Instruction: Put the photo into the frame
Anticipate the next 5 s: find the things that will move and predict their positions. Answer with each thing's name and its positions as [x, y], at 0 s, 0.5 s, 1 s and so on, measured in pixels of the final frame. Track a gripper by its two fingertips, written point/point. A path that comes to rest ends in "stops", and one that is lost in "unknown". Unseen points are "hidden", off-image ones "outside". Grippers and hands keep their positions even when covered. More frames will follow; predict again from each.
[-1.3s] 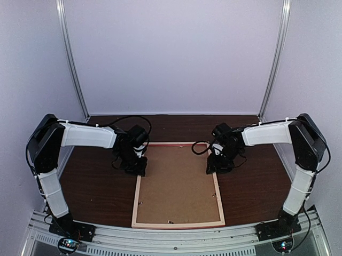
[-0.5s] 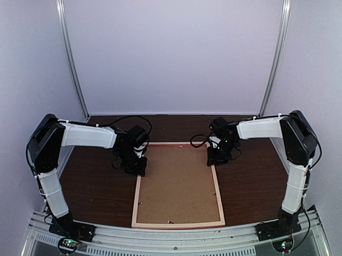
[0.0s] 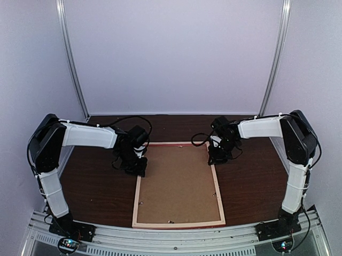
red-edged wooden picture frame: [178, 185] [178, 184] [179, 184] [179, 183] [179, 183] [182, 177] [184, 170] [184, 169] [183, 167] [181, 165] [179, 166]
robot's left gripper: [138, 175]/[144, 176] [139, 176]/[144, 176] [138, 175]/[147, 176] [135, 171]/[150, 172] [129, 161]/[145, 165] [131, 145]/[147, 149] [136, 142]/[150, 146] [139, 137]/[150, 142] [143, 139]/[148, 141] [135, 145]/[139, 146] [126, 163]/[130, 164]
robot's right gripper: [210, 164]/[214, 164] [207, 160]/[215, 161] [213, 163]/[223, 164] [213, 180]/[223, 180] [216, 181]/[219, 181] [215, 167]/[218, 167] [214, 155]/[218, 154] [215, 152]/[222, 150] [223, 153]/[232, 152] [229, 158]/[239, 159] [224, 167]/[236, 169]

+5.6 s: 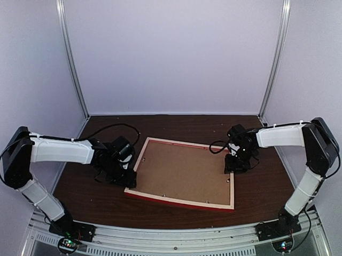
robot's left gripper: [122, 183]/[135, 185] [123, 162]/[140, 166] [131, 164]/[145, 166] [134, 168]/[145, 169] [136, 168]/[143, 169] [137, 168]/[142, 169] [135, 170]/[141, 171] [130, 173]/[140, 175] [129, 175]/[138, 177] [129, 172]/[137, 174] [127, 168]/[137, 172]

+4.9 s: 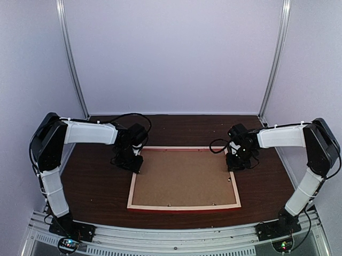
robot's left gripper: [127, 169]/[137, 172] [125, 167]/[137, 172] [125, 163]/[138, 169] [129, 157]/[143, 163] [130, 160]/[144, 165] [130, 164]/[143, 169] [130, 168]/[140, 171] [132, 169]/[139, 171] [132, 170]/[140, 172] stops

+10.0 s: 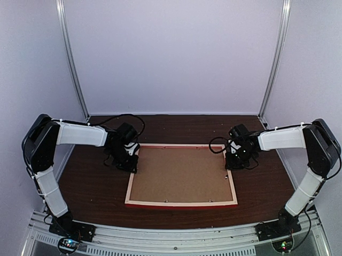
robot's left gripper: [131, 171]/[136, 172] [130, 172]/[134, 172] [131, 172]/[134, 173] [130, 173]/[134, 173] [130, 173]/[134, 173] [129, 173]/[133, 174] [127, 173]/[133, 173] [124, 170]/[135, 171] [123, 163]/[137, 165] [123, 163]/[136, 165] [123, 168]/[132, 169]
robot's right gripper: [225, 168]/[230, 168] [224, 171]/[232, 171] [222, 176]/[231, 176] [224, 176]/[229, 176] [225, 176]/[229, 176] [224, 176]/[228, 176] [221, 176]/[227, 176] [223, 179]/[231, 179] stops

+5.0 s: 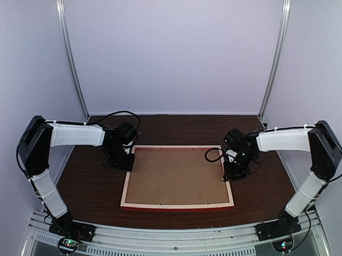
robot's right gripper: [225, 180]/[231, 180] [225, 181]/[231, 180] [225, 179]/[231, 178] [221, 176]/[227, 175] [220, 177]/[227, 176] [219, 179]/[227, 178] [218, 183]/[227, 181] [220, 187]/[228, 184] [223, 186]/[228, 185] [224, 186]/[228, 185] [219, 184]/[228, 182]

